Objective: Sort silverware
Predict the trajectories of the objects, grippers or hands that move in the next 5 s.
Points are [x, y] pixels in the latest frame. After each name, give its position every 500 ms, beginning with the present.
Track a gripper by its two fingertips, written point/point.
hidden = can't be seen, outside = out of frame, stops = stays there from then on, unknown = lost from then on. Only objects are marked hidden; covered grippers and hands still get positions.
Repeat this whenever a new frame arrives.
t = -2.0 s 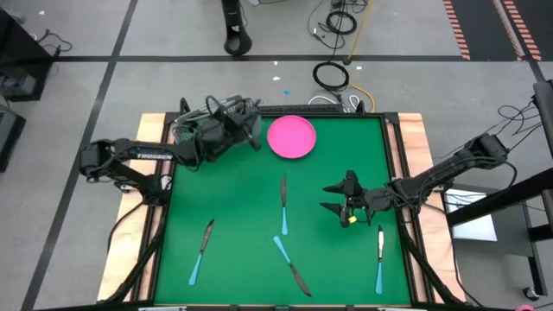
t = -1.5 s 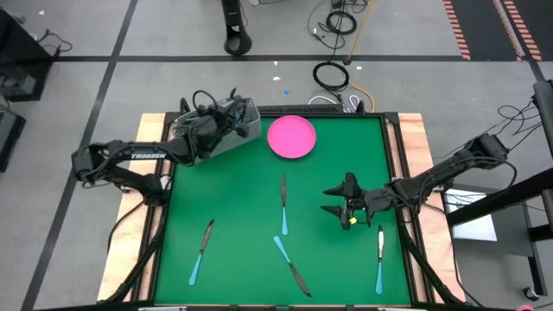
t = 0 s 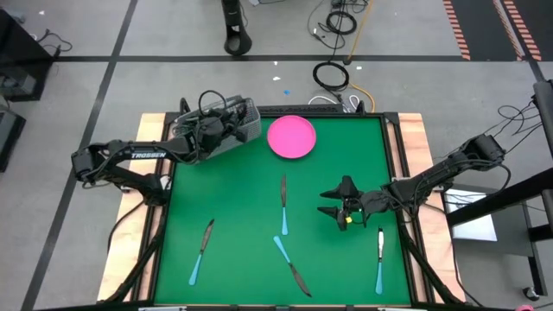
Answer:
robot's left gripper: [234, 112]/[238, 114] [228, 103]/[234, 106] [250, 128]/[254, 133] [276, 166]/[278, 174] [290, 182]/[290, 190] [293, 204]/[292, 212] [293, 211]/[291, 218] [291, 218]/[289, 225] [289, 223]/[287, 231] [299, 239]/[297, 246] [307, 243]/[304, 251]
robot's right gripper: [317, 208]/[320, 196] [317, 208]/[320, 196] [316, 207]/[318, 194] [315, 207]/[317, 193] [315, 203]/[316, 190] [311, 207]/[313, 194] [309, 230]/[310, 216] [305, 241]/[306, 227] [308, 248]/[311, 235] [342, 259]/[351, 248] [355, 271]/[365, 261]

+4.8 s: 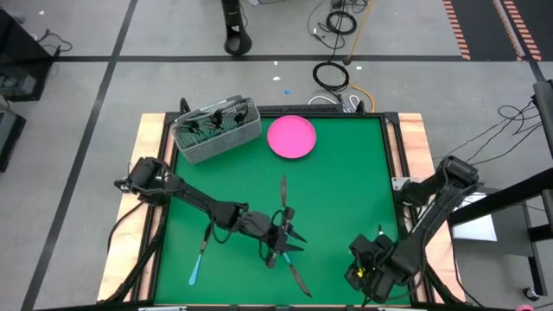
blue-handled knife: [379, 260] [379, 260] [379, 260] [379, 260] [376, 260] [373, 260] [368, 257] [363, 252] [352, 243] [330, 227] [316, 205]
robot's left gripper: [306, 243]/[304, 250] [306, 244]/[303, 251] [306, 244]/[303, 251] [306, 244]/[303, 251] [306, 244]/[303, 251] [306, 244]/[303, 251] [306, 244]/[303, 251] [306, 244]/[303, 251] [306, 237]/[302, 244] [306, 227]/[303, 234] [307, 212]/[307, 219]
robot's right gripper: [351, 267]/[361, 256] [358, 270]/[370, 261] [373, 270]/[386, 264] [373, 266]/[383, 261] [376, 266]/[380, 264] [377, 266]/[378, 266] [376, 266]/[376, 266] [373, 264]/[373, 263] [352, 244]/[352, 244] [331, 229]/[331, 229] [317, 208]/[317, 208]

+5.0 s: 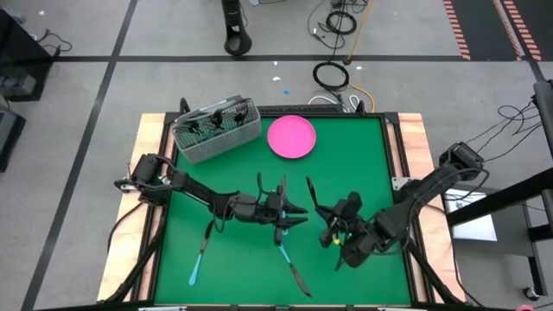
blue-handled knife: [316, 205] [314, 202] [312, 200] [312, 197] [309, 191] [306, 185] [304, 183] [301, 177] [272, 142] [249, 104] [249, 98]
robot's left gripper: [307, 212]/[307, 219] [306, 205]/[307, 212] [304, 197]/[306, 203] [303, 194]/[305, 200] [304, 187]/[307, 192] [305, 177]/[308, 182] [306, 177]/[307, 178] [306, 176]/[306, 176] [274, 135]/[274, 135] [249, 92]/[249, 92] [252, 93]/[252, 93]
robot's right gripper: [317, 208]/[317, 208] [314, 203]/[314, 203] [314, 204]/[314, 204] [313, 200]/[313, 199] [312, 195]/[312, 195] [308, 191]/[309, 190] [307, 187]/[308, 186] [308, 192]/[312, 186] [318, 211]/[324, 202] [318, 210]/[323, 202] [316, 206]/[322, 198]

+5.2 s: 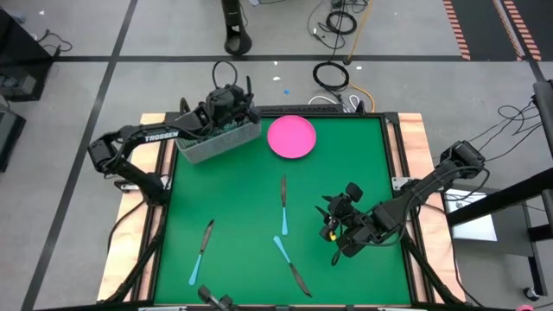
blue-handled knife: [284, 205] [284, 205] [284, 205] [284, 205] [284, 205] [284, 205] [284, 205] [284, 205] [284, 205] [288, 203] [296, 199]
robot's left gripper: [252, 95]/[252, 95] [251, 95]/[253, 96] [250, 95]/[252, 96] [242, 105]/[244, 106] [264, 172]/[264, 175] [272, 219]/[271, 221] [261, 216]/[261, 218] stops
robot's right gripper: [316, 206]/[322, 197] [316, 206]/[322, 197] [316, 206]/[322, 197] [316, 206]/[322, 198] [308, 216]/[312, 207] [304, 236]/[308, 226] [278, 218]/[284, 212] [279, 209]/[287, 203] [281, 209]/[288, 204] [283, 211]/[288, 208] [290, 210]/[290, 210]

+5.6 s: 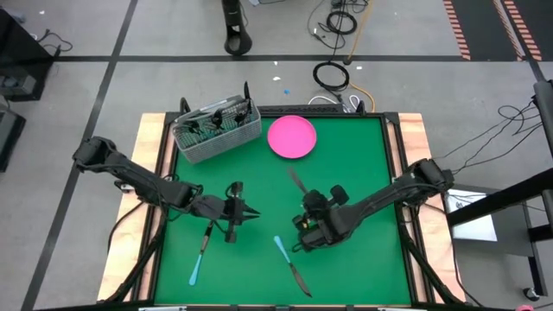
blue-handled knife: [307, 194] [305, 197] [302, 200] [297, 202] [292, 203] [289, 201] [286, 197] [286, 193] [283, 187] [273, 170] [251, 136]
robot's left gripper: [260, 214]/[259, 217] [267, 211]/[266, 213] [274, 205]/[274, 211] [279, 201]/[279, 210] [282, 202]/[284, 210] [283, 199]/[284, 206] [286, 194]/[288, 200] [285, 190]/[288, 196] [286, 188]/[286, 188] [286, 177]/[286, 177] [260, 138]/[260, 138]
robot's right gripper: [310, 197]/[310, 197] [309, 201]/[309, 201] [307, 203]/[307, 203] [302, 206]/[302, 206] [297, 208]/[297, 208] [296, 206]/[296, 206] [292, 204]/[292, 204] [292, 200]/[292, 200] [288, 197]/[289, 196] [294, 198]/[300, 190] [326, 192]/[334, 184]

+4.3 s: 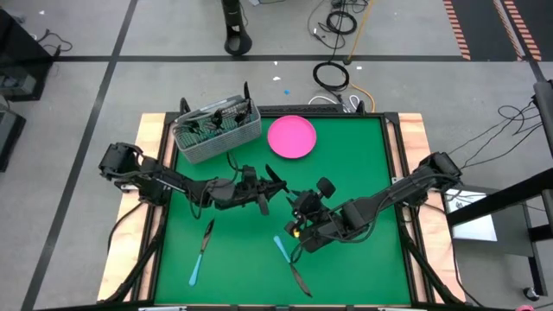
blue-handled knife: [282, 183] [260, 149] [246, 121] [243, 101] [247, 100] [248, 103] [250, 105] stops
robot's left gripper: [286, 183]/[286, 183] [276, 158]/[276, 158] [242, 107]/[242, 107] [246, 91]/[246, 91] [251, 103]/[251, 103] [249, 104]/[251, 106] [241, 94]/[246, 98] [246, 124]/[250, 129] [265, 183]/[266, 190] [274, 223]/[273, 230] [257, 241]/[255, 248]
robot's right gripper: [288, 196]/[292, 191] [317, 196]/[325, 188] [330, 183]/[339, 176] [333, 176]/[341, 170] [336, 173]/[343, 167] [328, 178]/[334, 171] [327, 179]/[333, 172] [319, 190]/[323, 181] [308, 206]/[312, 198] [291, 244]/[294, 234] [284, 263]/[289, 254]

